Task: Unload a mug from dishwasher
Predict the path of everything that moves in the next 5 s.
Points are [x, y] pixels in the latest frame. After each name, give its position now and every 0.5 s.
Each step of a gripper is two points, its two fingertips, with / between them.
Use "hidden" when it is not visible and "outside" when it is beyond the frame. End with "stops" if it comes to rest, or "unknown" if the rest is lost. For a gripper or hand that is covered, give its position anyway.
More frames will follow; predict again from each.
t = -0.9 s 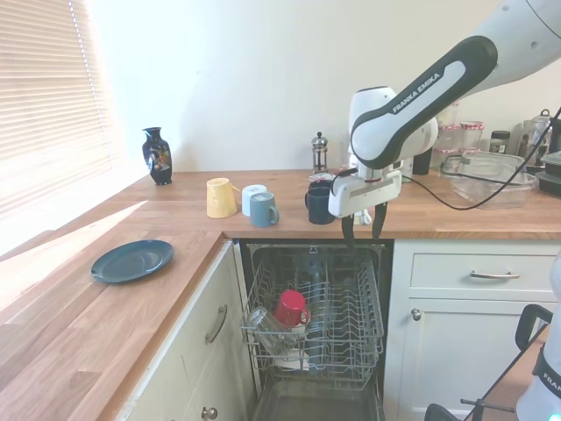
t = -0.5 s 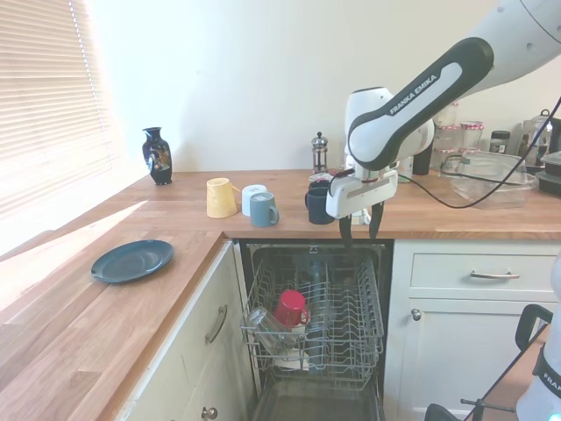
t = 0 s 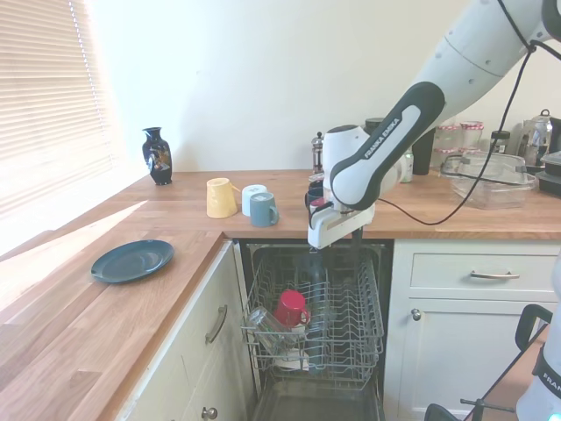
red mug: [292, 309] [292, 309] [292, 309] [292, 309] [292, 309] [292, 309] [292, 309] [292, 308] [293, 307] [291, 304] [290, 294]
gripper: [352, 260]/[331, 273] [330, 290]/[310, 304] [320, 306]/[301, 320] [316, 310]/[298, 324] [310, 312]/[292, 326] [307, 316]/[290, 331] [307, 320]/[290, 334] [303, 321]/[291, 332] [302, 320]/[298, 324] [299, 321]/[298, 322] [299, 307]/[297, 309]

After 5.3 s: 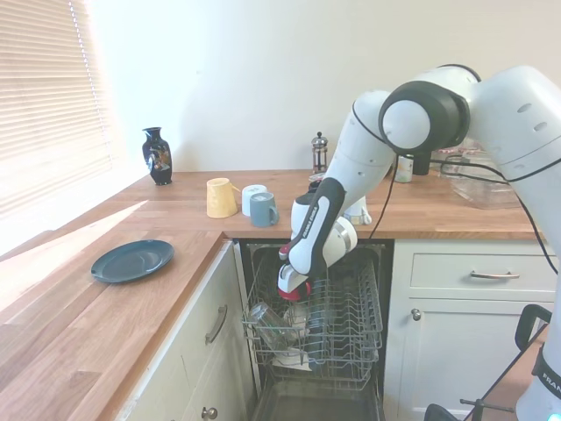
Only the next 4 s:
red mug: [294, 284] [299, 265] [304, 247] [303, 231] [297, 213] stops
gripper: [304, 298]/[303, 299] [313, 281]/[311, 282] [319, 253]/[317, 255] [315, 238]/[313, 240] [313, 217]/[311, 219] [313, 219]/[312, 221] [314, 219]/[312, 220] [309, 219]/[307, 220] [308, 220]/[306, 221]

